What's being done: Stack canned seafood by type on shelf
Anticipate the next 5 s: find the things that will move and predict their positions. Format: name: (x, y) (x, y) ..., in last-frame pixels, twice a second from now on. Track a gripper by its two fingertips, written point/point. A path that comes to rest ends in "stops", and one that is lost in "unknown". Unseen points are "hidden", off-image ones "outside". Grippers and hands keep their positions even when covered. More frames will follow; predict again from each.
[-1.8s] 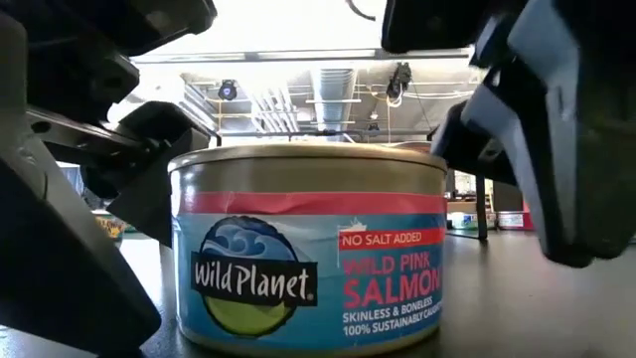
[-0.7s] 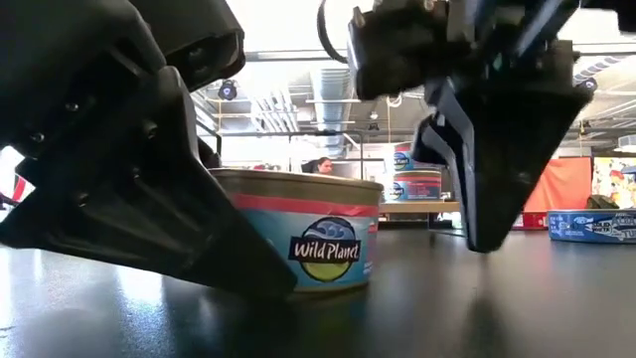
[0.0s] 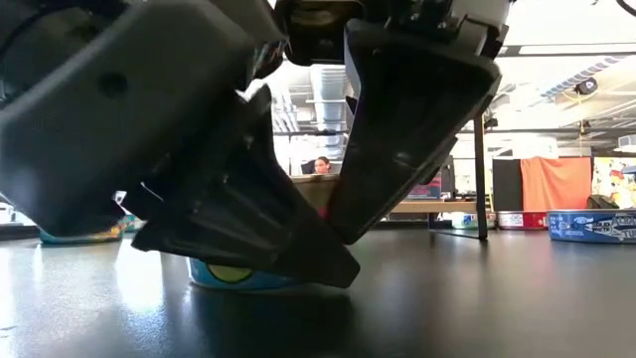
Wild Planet salmon can: (264, 233) (229, 209) (295, 97) (319, 114) (324, 136) (320, 163) (320, 186) (317, 184) (315, 182) (332, 185) (338, 183)
left gripper: (352, 278)/(288, 241) (293, 261)/(248, 217) (352, 119)/(291, 123) (360, 131)/(312, 135) (357, 151)/(315, 153) (353, 177)/(311, 177) (353, 199)/(310, 194) (344, 199)/(308, 189) (342, 195)/(309, 182) (363, 186)/(322, 180) (372, 177)/(326, 179)
right gripper: (345, 241)/(338, 233) (404, 168)/(397, 163) outside (353, 66)/(348, 63) (347, 96)/(342, 92) (336, 146)/(331, 142) (337, 166)/(332, 162) (342, 172)/(337, 168) (342, 168)/(337, 165) (345, 166)/(340, 162) (347, 165)/(342, 161)

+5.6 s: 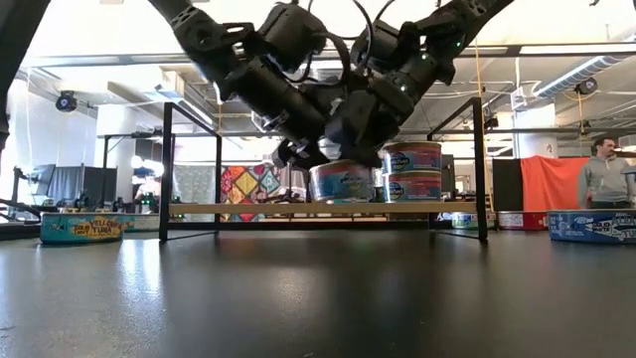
Wild Planet salmon can: (342, 181) (339, 184) (339, 186) (344, 186) (352, 186) stops
Wild Planet salmon can: (412, 157) (412, 157) (416, 157) (427, 157) (427, 157) (427, 157) (421, 157) (415, 157) stops
Wild Planet salmon can: (412, 187) (412, 187) (415, 187) (427, 187) (427, 187) (427, 187) (422, 187) (416, 187) stops
left gripper: (379, 166)/(328, 179) (376, 172)/(331, 180) (367, 159)/(334, 168) (364, 123)/(335, 134) (351, 131)/(322, 138) (345, 166)/(313, 169) (347, 153)/(312, 160) (350, 139)/(310, 150) (309, 82)/(282, 118) (209, 102)/(204, 107) (187, 92)/(181, 98)
right gripper: (348, 165)/(343, 161) (347, 167)/(342, 163) (352, 169)/(347, 165) (359, 170)/(354, 167) (363, 170)/(358, 167) (403, 123)/(399, 120) (403, 126)/(399, 123) (402, 129)/(399, 126) outside outside outside

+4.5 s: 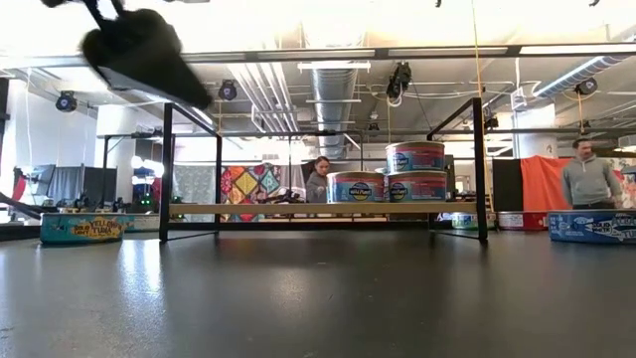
Wild Planet salmon can: hidden hidden hidden (632, 233) (606, 233) (477, 237) (473, 237) (471, 237) (454, 236) (455, 235) (437, 225)
left gripper: (209, 102)/(204, 107) (187, 92)/(181, 98) (179, 81)/(173, 87) (221, 76)/(215, 82) (230, 124)/(224, 130) (237, 146)/(229, 153) (274, 251)/(298, 220) (373, 307)/(376, 247) (346, 296)/(356, 238) (417, 288)/(397, 237) (460, 271)/(413, 228)
right gripper: outside outside outside outside outside (634, 249)/(614, 189) (609, 254)/(593, 193) (593, 246)/(574, 198) (571, 243)/(558, 200) (566, 249)/(548, 205) (554, 241)/(536, 207)

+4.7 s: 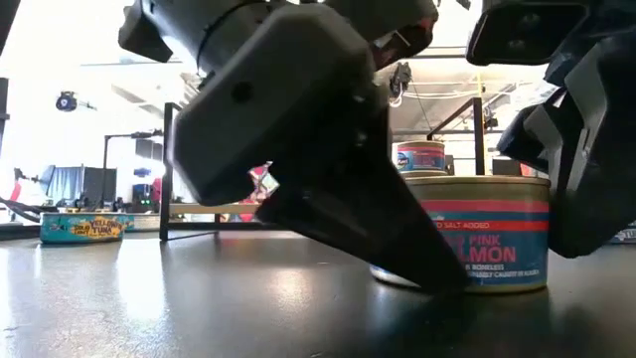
Wild Planet salmon can: (457, 235) (424, 218) (392, 201) (366, 98) (350, 122) (356, 149) (357, 155) (353, 153) (351, 145) (363, 151) (364, 154)
left gripper: (459, 286)/(422, 239) (460, 261)/(407, 221) (461, 235)/(393, 204) (414, 110)/(349, 116) (384, 131)/(333, 136) (395, 159)/(339, 162) (391, 165)/(339, 164) (380, 165)/(337, 158) (376, 162)/(335, 151) (391, 159)/(343, 156) (392, 162)/(343, 159)
right gripper: (566, 253)/(545, 207) (547, 233)/(530, 206) (527, 213)/(516, 206) outside (383, 96)/(378, 92) (366, 127)/(361, 123) (362, 140)/(357, 136) stops

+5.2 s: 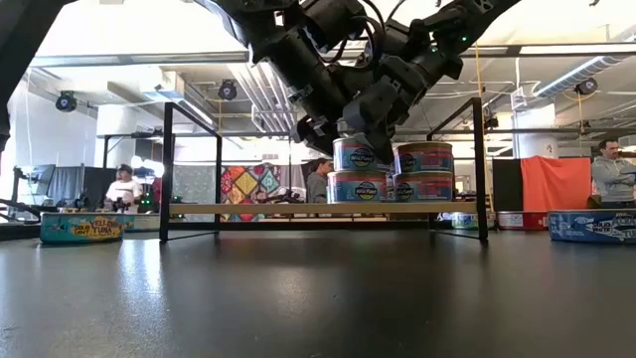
Wild Planet salmon can: (357, 187) (357, 187) (355, 187) (352, 187) (351, 187) (350, 186) (344, 186) (338, 186) (330, 186) stops
Wild Planet salmon can: (362, 154) (356, 157) (353, 156) (351, 155) (349, 155) (348, 155) (342, 150) (342, 145) stops
Wild Planet salmon can: (423, 157) (423, 157) (423, 157) (423, 157) (423, 157) (423, 157) (423, 157) (436, 151) (524, 192) (579, 218) (579, 218)
Wild Planet salmon can: (423, 187) (423, 187) (423, 187) (423, 187) (423, 187) (423, 187) (423, 187) (434, 186) (441, 186) stops
left gripper: (390, 162)/(342, 159) (382, 165)/(336, 163) (377, 164)/(333, 163) (373, 161)/(330, 162) (368, 162)/(328, 161) (364, 163)/(326, 160) (357, 156)/(321, 155) (356, 160)/(320, 156) (351, 167)/(316, 166) (349, 165)/(315, 164) (353, 161)/(317, 161)
right gripper: (358, 144)/(353, 140) (356, 149)/(351, 145) (356, 150)/(351, 146) (356, 149)/(351, 145) (356, 149)/(351, 145) (356, 149)/(351, 145) (356, 145)/(351, 141) (367, 174)/(361, 170) (374, 193)/(369, 190) (364, 174)/(360, 171) (356, 156)/(358, 158)

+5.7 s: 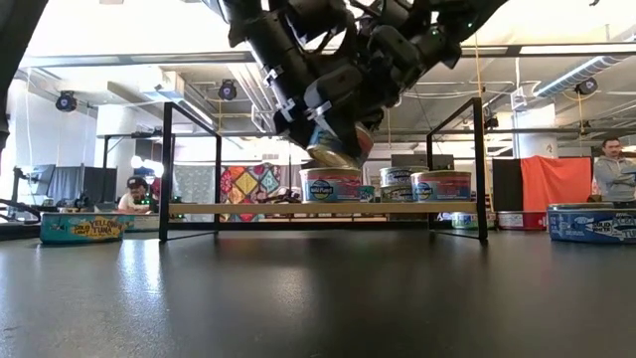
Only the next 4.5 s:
Wild Planet salmon can: (330, 186) (331, 186) (333, 186) (343, 186) (345, 186) stops
Wild Planet salmon can: (340, 143) (330, 153) (332, 152) (342, 152) (343, 153) stops
left gripper: (359, 156)/(320, 156) (346, 165)/(309, 163) (337, 168)/(306, 169) (327, 157)/(309, 163) (313, 160)/(299, 161) (305, 142)/(289, 144) (300, 123)/(280, 128) (300, 121)/(280, 125) (298, 123)/(279, 126) (285, 139)/(272, 137)
right gripper: (344, 132)/(354, 141) (338, 142)/(352, 150) (338, 142)/(352, 149) (344, 137)/(356, 144) (345, 137)/(356, 144) (347, 136)/(357, 143) (356, 132)/(365, 137) (393, 117)/(395, 118) (436, 108)/(432, 105) (507, 121)/(502, 118)

